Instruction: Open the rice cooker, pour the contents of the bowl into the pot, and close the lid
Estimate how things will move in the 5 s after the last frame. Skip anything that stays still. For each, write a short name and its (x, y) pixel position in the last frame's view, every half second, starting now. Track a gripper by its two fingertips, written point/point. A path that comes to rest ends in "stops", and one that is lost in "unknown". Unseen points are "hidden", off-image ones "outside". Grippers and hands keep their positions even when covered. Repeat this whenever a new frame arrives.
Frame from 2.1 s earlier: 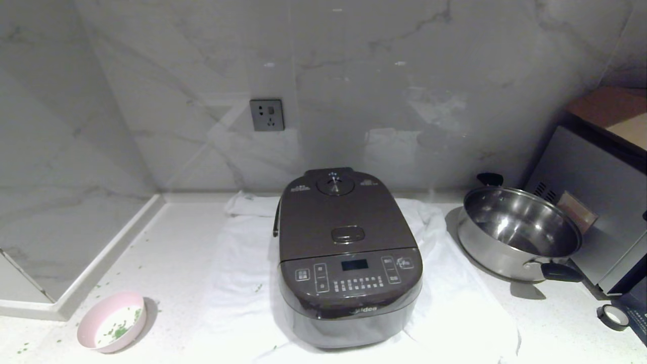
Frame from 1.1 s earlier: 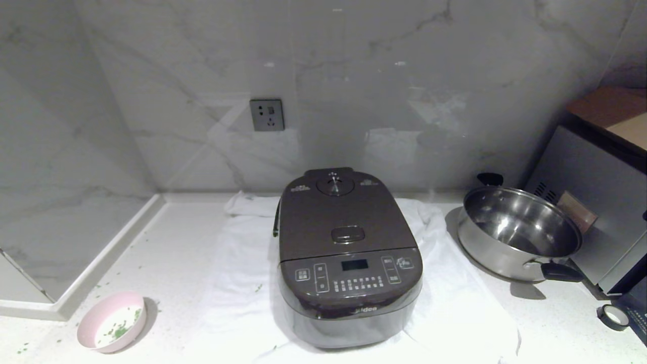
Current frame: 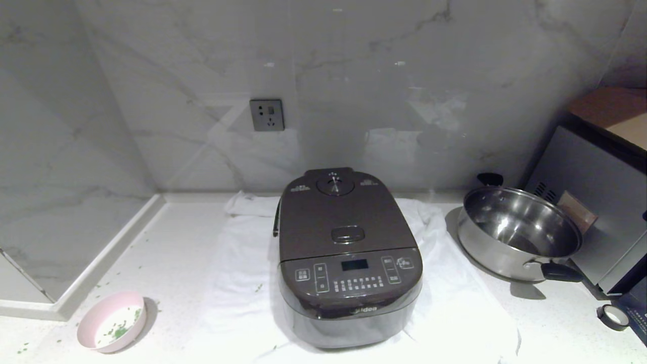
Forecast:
robot's right gripper: outside outside outside (490, 152)/(491, 152) (403, 176)/(404, 176) (360, 210)/(361, 210) (340, 218)/(341, 217) (341, 227)/(342, 227) (343, 232)/(344, 232) (343, 236)/(344, 235) (346, 237)/(347, 237)

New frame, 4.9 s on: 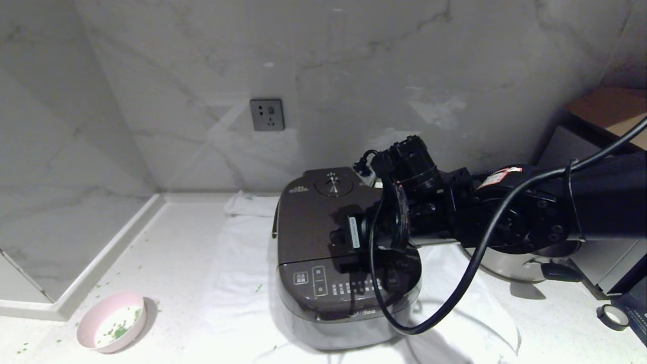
dark brown rice cooker lid: (341, 214) (341, 206) (339, 179) (335, 133) stops
robot's right gripper: (345, 238)/(346, 238) (342, 227)/(342, 227) (334, 209)/(335, 209) (346, 192)/(347, 191) (416, 197)/(417, 197) (590, 170)/(591, 169) outside outside outside outside outside

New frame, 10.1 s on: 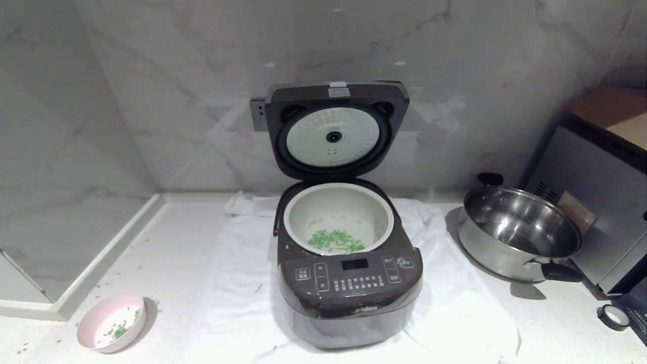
dark brown rice cooker lid: (337, 130) (337, 130) (337, 130) (337, 130) (337, 130) (336, 130) (335, 127) (334, 124) (341, 121) (368, 116) (394, 110)

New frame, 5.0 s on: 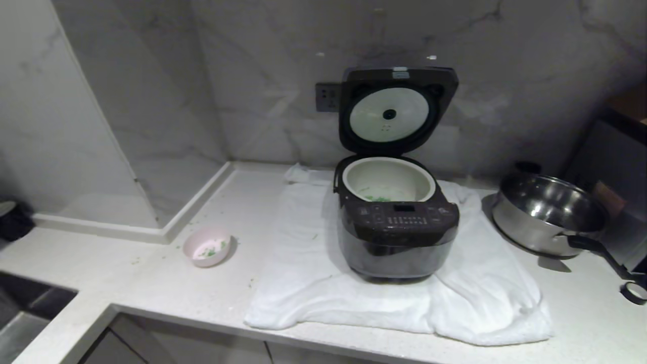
dark brown rice cooker lid: (394, 110) (530, 122) (641, 152) (641, 159) (639, 185) stops
robot's left gripper: outside outside outside outside outside outside outside (44, 256)/(47, 255) (86, 242)/(88, 241) (98, 233)/(100, 232) (100, 226)/(102, 225)

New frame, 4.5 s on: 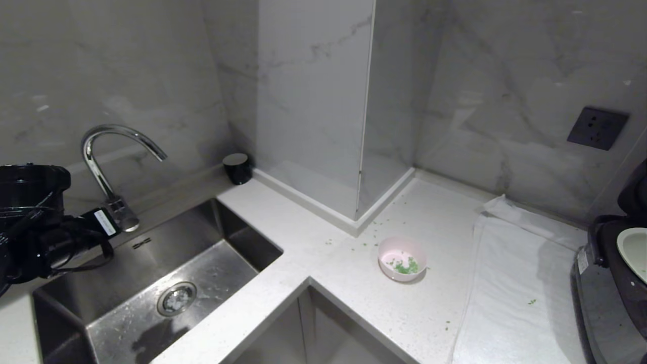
robot's left gripper: (98, 233)/(100, 232) (99, 225)/(101, 224) (93, 230)/(120, 217) (80, 233)/(116, 212) (80, 240)/(117, 215) (83, 236)/(114, 214) (99, 224)/(101, 222) (98, 223)/(101, 221) (98, 224)/(100, 223) (97, 225)/(100, 223) (100, 229)/(102, 228)

